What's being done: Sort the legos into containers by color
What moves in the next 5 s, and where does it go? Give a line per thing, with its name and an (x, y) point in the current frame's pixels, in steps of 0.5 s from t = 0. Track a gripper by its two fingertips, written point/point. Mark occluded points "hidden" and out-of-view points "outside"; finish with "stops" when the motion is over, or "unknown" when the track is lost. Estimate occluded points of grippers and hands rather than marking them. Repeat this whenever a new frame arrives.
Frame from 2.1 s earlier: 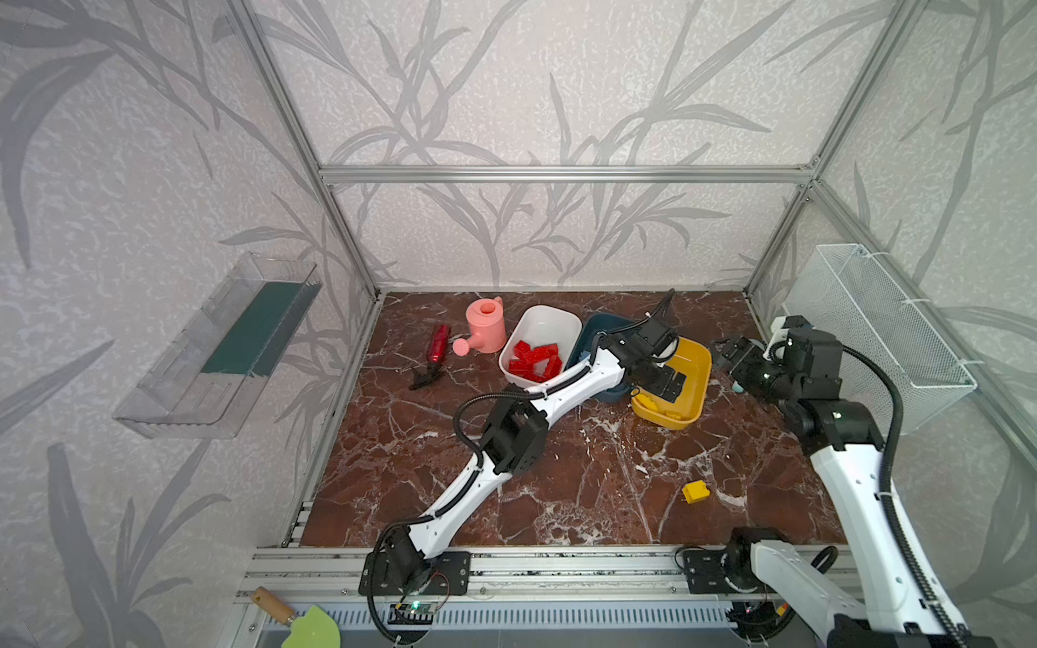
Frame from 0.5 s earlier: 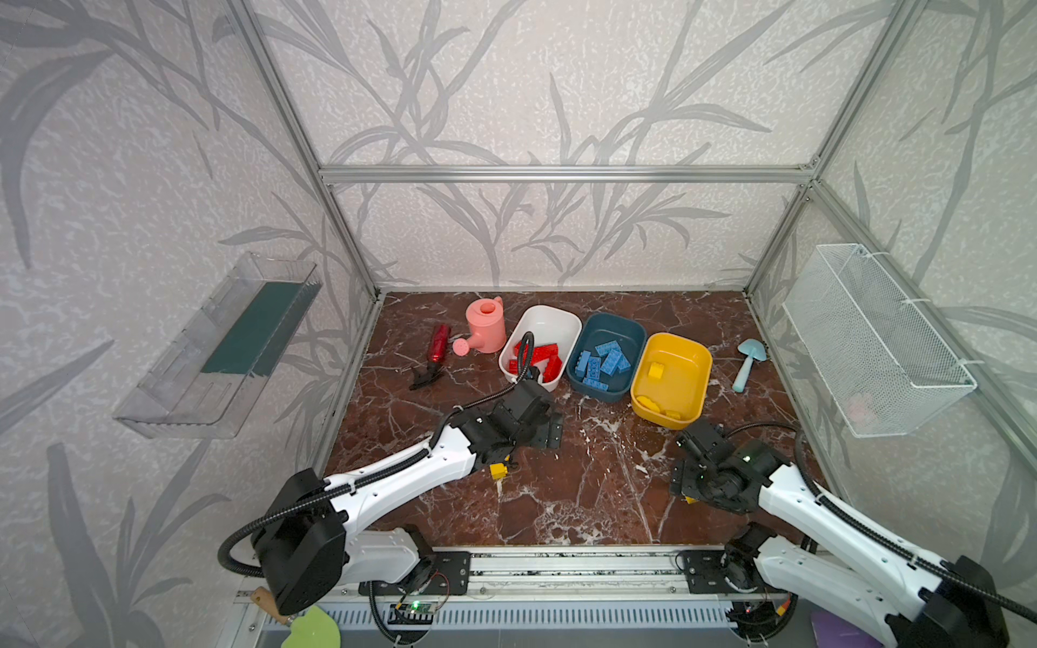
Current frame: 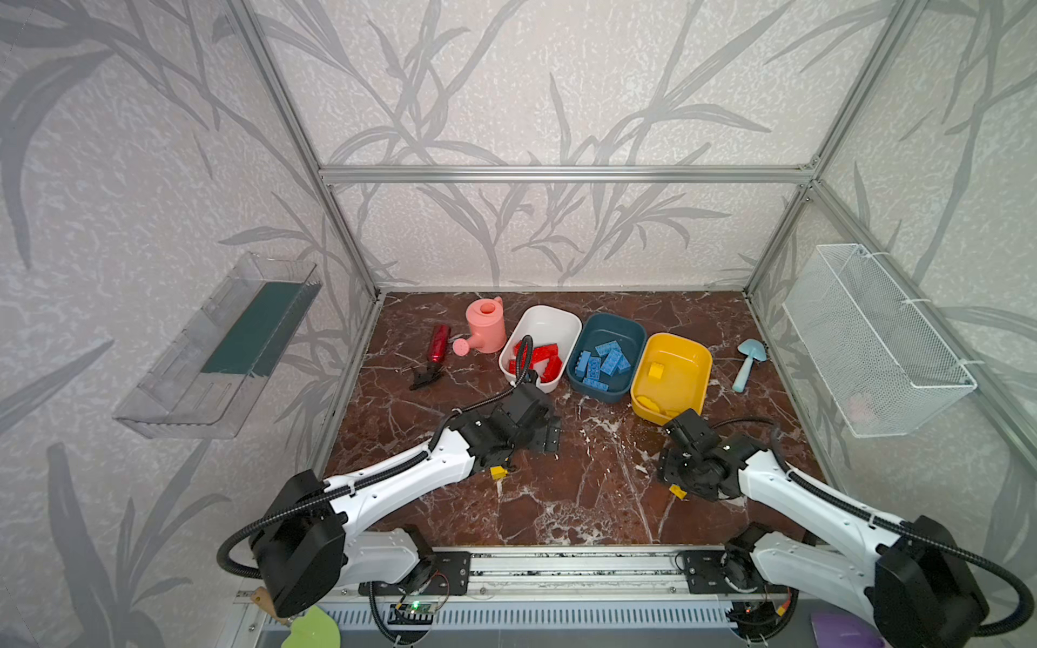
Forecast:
yellow lego brick: (679, 488) (672, 486) (664, 437) hidden (651, 382) stops
yellow lego brick: hidden hidden (501, 449) hidden hidden hidden hidden hidden hidden (671, 395) (675, 397)
robot's left gripper: (515, 421)/(556, 427) (512, 421)/(553, 427) (496, 421)/(538, 426) (474, 439)/(517, 442) (467, 447)/(508, 447) (494, 446)/(517, 446) (511, 437)/(523, 437) (570, 368)/(582, 368) (646, 360)/(658, 360) (650, 376)/(675, 378) (608, 354)/(641, 357)
robot's right gripper: (659, 473)/(692, 486) (663, 477)/(680, 481) (659, 427)/(674, 430) (665, 379)/(680, 384) (659, 368)/(687, 379) (656, 370)/(685, 380) (659, 370)/(688, 380) (660, 403)/(688, 411) (661, 414)/(687, 417) (662, 414)/(687, 414) (651, 413)/(677, 404)

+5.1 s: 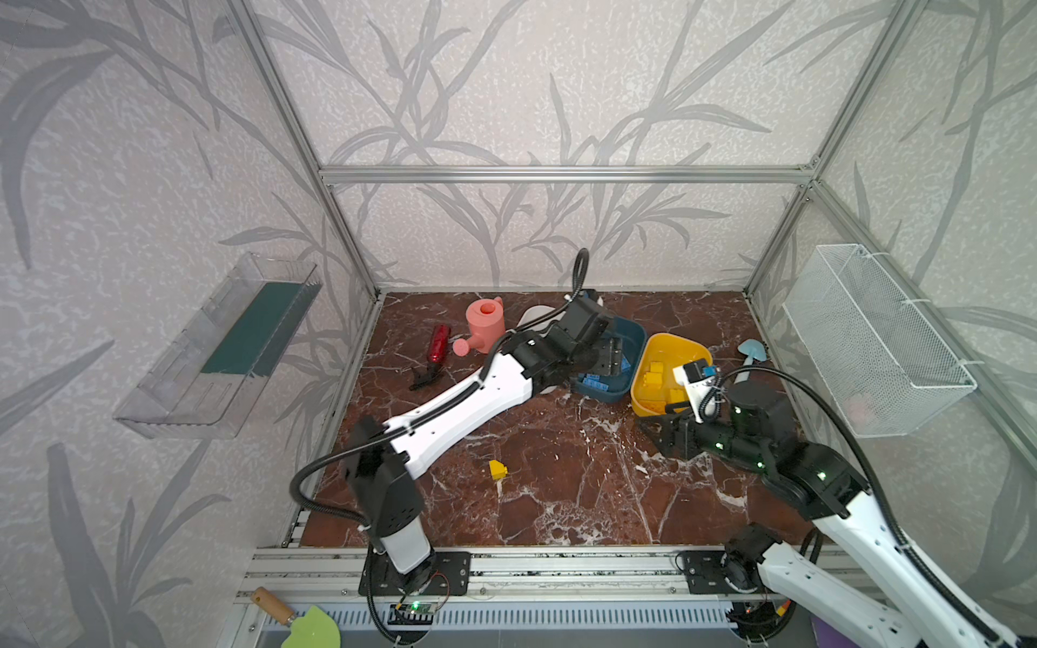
small yellow lego piece: (497, 470) (497, 470) hidden hidden hidden hidden hidden hidden hidden (659, 394) (659, 394)
robot's left gripper: (585, 349)/(619, 351) (443, 368)/(486, 360) (386, 408)/(433, 396) (373, 422)/(420, 410) (373, 422)/(420, 410) (379, 421)/(427, 410) (422, 412)/(466, 405) (451, 403)/(493, 398) (443, 394)/(489, 388) (403, 388)/(447, 375) (394, 397)/(433, 386)
robot's right gripper: (636, 422)/(663, 410) (545, 462)/(576, 439) (487, 472)/(523, 453) (485, 478)/(512, 466) (488, 476)/(510, 466) (497, 471)/(511, 464) (561, 411)/(575, 408) (656, 385)/(670, 388) (655, 378)/(689, 389) (685, 384)/(729, 388) (684, 389)/(727, 389)

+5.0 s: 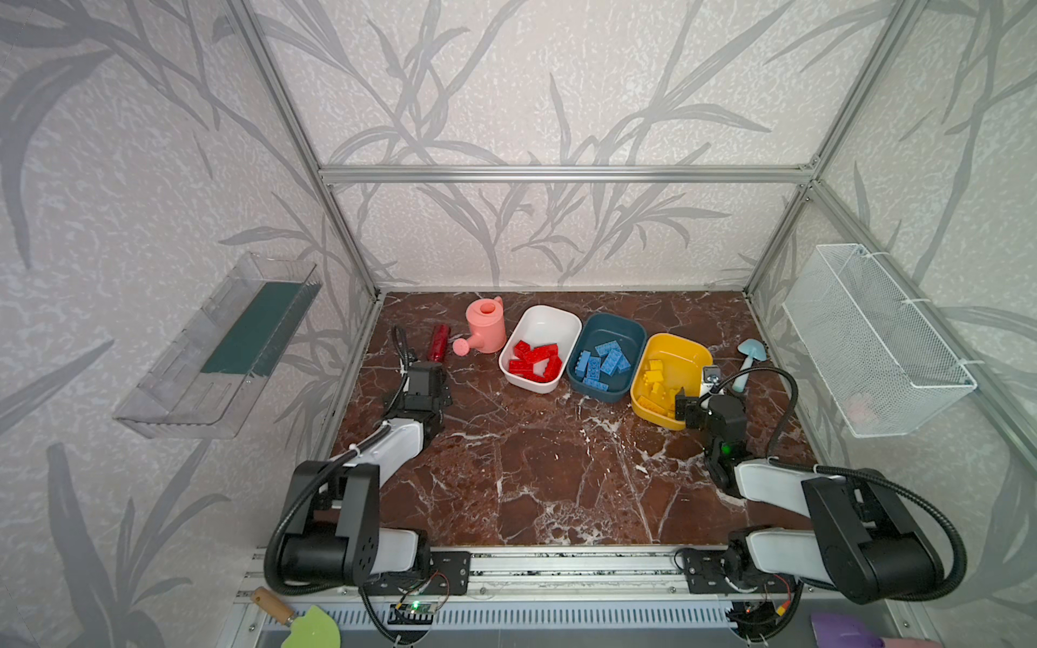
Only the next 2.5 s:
robot's left gripper: (393, 397)/(433, 386) (408, 385)/(446, 379) (410, 383)/(448, 377) (410, 382)/(448, 376) (403, 394)/(443, 385) (403, 379)/(442, 371)
robot's right gripper: (684, 389)/(727, 389) (672, 382)/(712, 382) (668, 378)/(708, 376) stops

